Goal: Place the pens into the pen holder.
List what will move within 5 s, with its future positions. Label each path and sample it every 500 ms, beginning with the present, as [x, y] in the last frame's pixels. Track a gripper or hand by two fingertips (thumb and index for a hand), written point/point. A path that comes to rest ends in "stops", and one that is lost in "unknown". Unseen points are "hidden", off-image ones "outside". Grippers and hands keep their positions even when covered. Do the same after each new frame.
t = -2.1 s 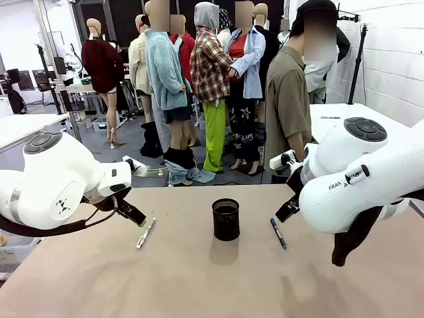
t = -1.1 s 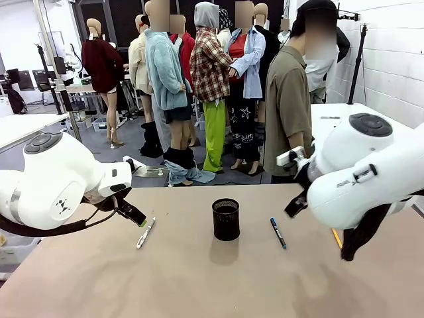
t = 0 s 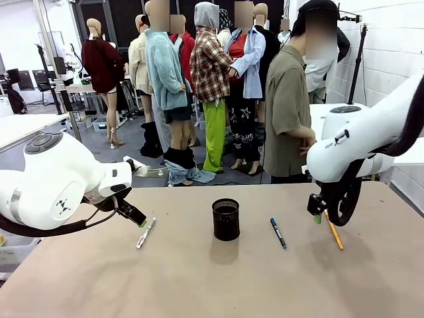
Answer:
yellow pencil: [333, 229] [333, 229] [333, 229] [333, 229] [330, 226] [315, 206] [276, 164] [238, 150] [221, 150] [213, 169] [211, 180]
hand on the left: [313, 143]/[307, 151] outside outside outside [329, 109]/[332, 112] [329, 115]/[333, 119] outside outside outside [328, 109]/[329, 113] [330, 113]/[332, 118]
robot's right gripper: [343, 212]/[319, 221] [342, 219]/[318, 226] [343, 222]/[318, 229] [337, 229]/[325, 232] [333, 230]/[331, 231] [323, 209]/[321, 210] [280, 168]/[279, 169] [228, 152]/[227, 153] [220, 152]/[220, 152] [209, 171]/[209, 172] [208, 181]/[208, 182]

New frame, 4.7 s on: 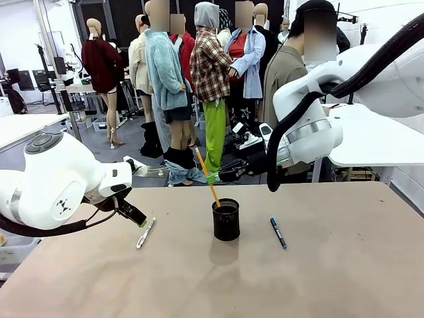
yellow pencil: [209, 180] [213, 181] [216, 187] [217, 196] [217, 209] stops
short yellow pencil: [329, 108] hidden hidden hidden hidden hidden hidden hidden hidden [234, 135] [233, 138]
hand on the left: [328, 109]/[329, 113] [332, 116]/[333, 121] [336, 113]/[337, 119] [336, 113]/[337, 119] [330, 117]/[329, 123] outside outside outside outside [230, 131]/[234, 135] [230, 133]/[234, 137]
robot's right gripper: [206, 178]/[206, 179] [210, 179]/[209, 180] [211, 185]/[210, 185] [216, 192]/[216, 193] [221, 192]/[219, 196] [252, 185]/[246, 190] [290, 192]/[279, 197] [296, 193]/[282, 198] [284, 212]/[269, 217] [278, 226]/[262, 230] [280, 229]/[263, 232]

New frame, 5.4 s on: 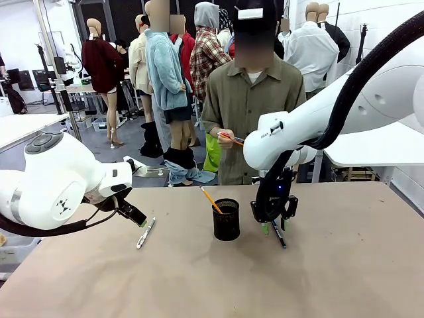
black pen with blue ends: [278, 233] [278, 233] [277, 233] [271, 222] [261, 208] [257, 207] [272, 211] [292, 205] [311, 200] [297, 187] [261, 170]
short yellow pencil: [233, 140] [225, 148] [218, 153] [218, 153] [226, 151] [225, 155] [225, 172] [227, 190] [229, 207] [230, 214] [229, 214]
red-capped pen: [234, 138] [224, 144] [217, 150] [217, 149] [225, 147] [225, 150] [226, 165] [228, 184] [230, 204] [230, 213] [229, 216]
hand on the left: [229, 135]/[233, 139] [218, 142]/[222, 145] [211, 148]/[215, 152] [211, 147]/[216, 151] [220, 144]/[224, 149] [221, 145]/[225, 148] [223, 162]/[230, 160] [226, 179]/[235, 176] [229, 196]/[240, 192] outside outside
robot's right gripper: [283, 231]/[265, 233] [281, 232]/[270, 234] [277, 234]/[274, 235] [271, 222]/[268, 222] [261, 208]/[259, 208] [257, 209]/[257, 210] [274, 212]/[274, 214] [315, 202]/[316, 204] [322, 202]/[324, 205] [303, 182]/[304, 184] [264, 156]/[264, 158]

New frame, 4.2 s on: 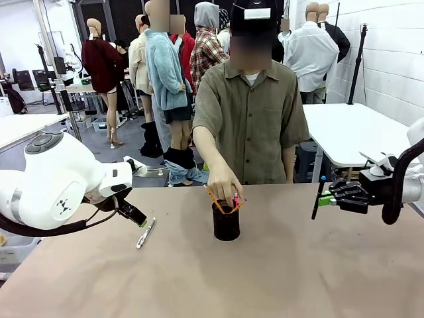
black pen with blue ends: [319, 197] [283, 180] [247, 163] [228, 162] [223, 170] [223, 176] [223, 182] [224, 191] [226, 204] [228, 215] [228, 215]
robot's right gripper: [319, 200]/[321, 202] [288, 171]/[289, 173] [248, 154]/[248, 156] [222, 164]/[223, 165] [221, 172]/[222, 173] [220, 175]/[221, 176] [221, 184]/[222, 185] [221, 191]/[222, 192] [220, 195]/[222, 196] [221, 192]/[226, 197] [262, 176]/[266, 182]

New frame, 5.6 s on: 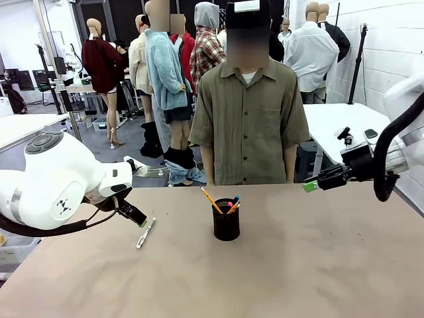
white pen: [146, 233] [146, 233] [146, 233] [146, 233] [146, 233] [146, 233] [146, 233] [146, 233] [149, 224] [157, 194] [170, 171]
robot's left gripper: [143, 224]/[122, 211] [143, 224]/[122, 211] [145, 225]/[124, 213] [157, 222]/[137, 214] [157, 228]/[136, 221] [157, 234]/[135, 227] [152, 237]/[139, 232] [149, 235]/[146, 234] [148, 227]/[146, 226] [163, 194]/[161, 192] [169, 173]/[168, 171]
robot's right gripper: [307, 183]/[305, 188] [347, 189]/[336, 190] [360, 187]/[345, 193] stops

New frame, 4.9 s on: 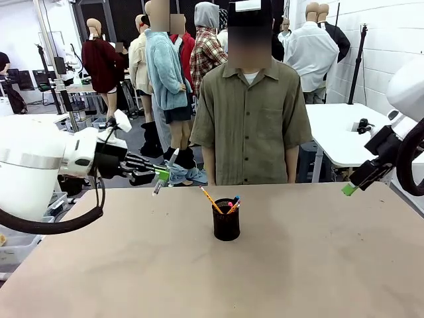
white pen: [166, 172] [186, 171] [207, 170] [217, 172] [226, 180] [227, 186] [227, 190] [227, 204] [227, 213] stops
robot's left gripper: [169, 174]/[168, 172] [197, 173]/[196, 171] [216, 171]/[215, 169] [222, 174]/[221, 172] [231, 180]/[230, 178] [232, 189]/[231, 187] [232, 189]/[231, 187] [233, 191]/[231, 187] [232, 192]/[228, 180] [209, 168]/[205, 156] [163, 170]/[157, 162]

